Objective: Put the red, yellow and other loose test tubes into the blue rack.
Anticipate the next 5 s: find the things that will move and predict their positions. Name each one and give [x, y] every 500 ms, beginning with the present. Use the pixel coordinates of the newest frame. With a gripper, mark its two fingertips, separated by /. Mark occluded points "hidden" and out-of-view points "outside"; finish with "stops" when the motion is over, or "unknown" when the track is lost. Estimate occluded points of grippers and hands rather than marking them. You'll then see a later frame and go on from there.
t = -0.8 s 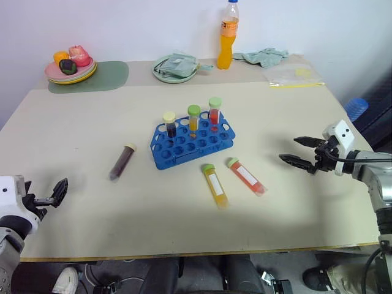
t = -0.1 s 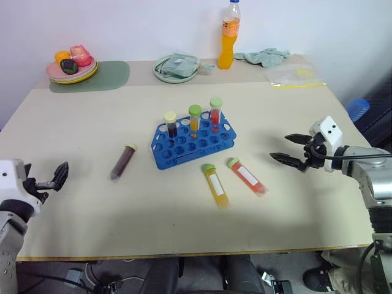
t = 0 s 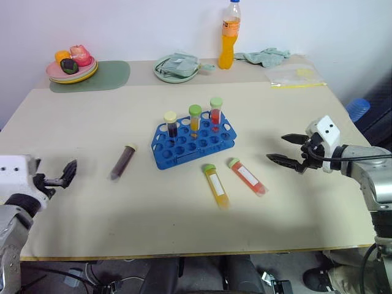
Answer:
red test tube with green cap: [247, 176] [247, 176] [247, 176] [233, 157] [218, 129] [220, 115] [222, 117] [223, 125] [224, 129] stops
left gripper: [40, 159]/[76, 160] [151, 170]/[167, 195] [166, 178]/[180, 207] [161, 171]/[178, 195] [153, 153]/[175, 171] [154, 146]/[177, 162] [156, 146]/[179, 162] [157, 146]/[180, 162] [156, 155]/[177, 174] [161, 177]/[176, 202] [163, 190]/[176, 219]
right gripper: [266, 155]/[281, 137] [244, 164]/[259, 148] [240, 171]/[251, 162] [226, 158]/[235, 150] [213, 127]/[223, 121] [214, 110]/[226, 108] [216, 113]/[228, 110] [215, 116]/[231, 109] [211, 147]/[227, 137] [205, 180]/[217, 173] [203, 182]/[213, 173]

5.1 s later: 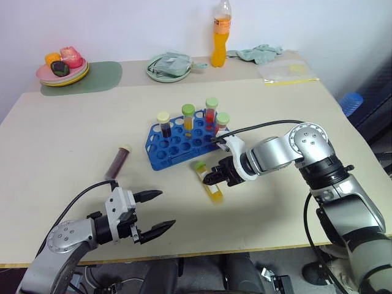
yellow test tube with green cap: [209, 183] [202, 119] [197, 125] [195, 128] [196, 132] [196, 136] [197, 136] [200, 136] stops
dark purple test tube with cream cap: [122, 162] [122, 162] [122, 162] [121, 163] [119, 163] [116, 164] [128, 151] [144, 134] [173, 127] [182, 130] [182, 133]
left gripper: [163, 192]/[176, 221] [137, 158]/[159, 171] [146, 151]/[169, 167] [142, 148]/[164, 163] [121, 149]/[140, 158] [100, 149]/[116, 153] [121, 146]/[133, 150] [138, 129]/[150, 133] [168, 122]/[181, 124] [175, 124]/[189, 127] [176, 126]/[189, 130]
right gripper: [203, 182]/[212, 172] [196, 121]/[208, 114] [191, 126]/[202, 119] [188, 127]/[201, 118] [185, 124]/[201, 109] [181, 122]/[202, 101] [185, 146]/[200, 120] [189, 166]/[199, 139] [192, 181]/[199, 153] [195, 181]/[203, 155] [195, 181]/[204, 155]

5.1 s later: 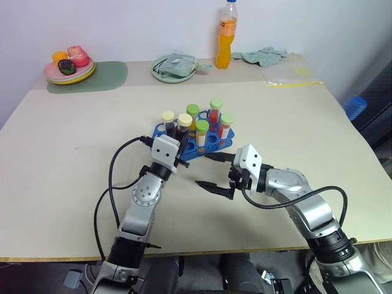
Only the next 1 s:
dark purple test tube with cream cap: [183, 133] [175, 143] [177, 142]
left gripper: [176, 126]/[189, 130] [155, 121]/[185, 129] [95, 160]/[122, 171]
right gripper: [195, 181]/[204, 156] [201, 176]/[211, 149] [265, 155]/[281, 137]

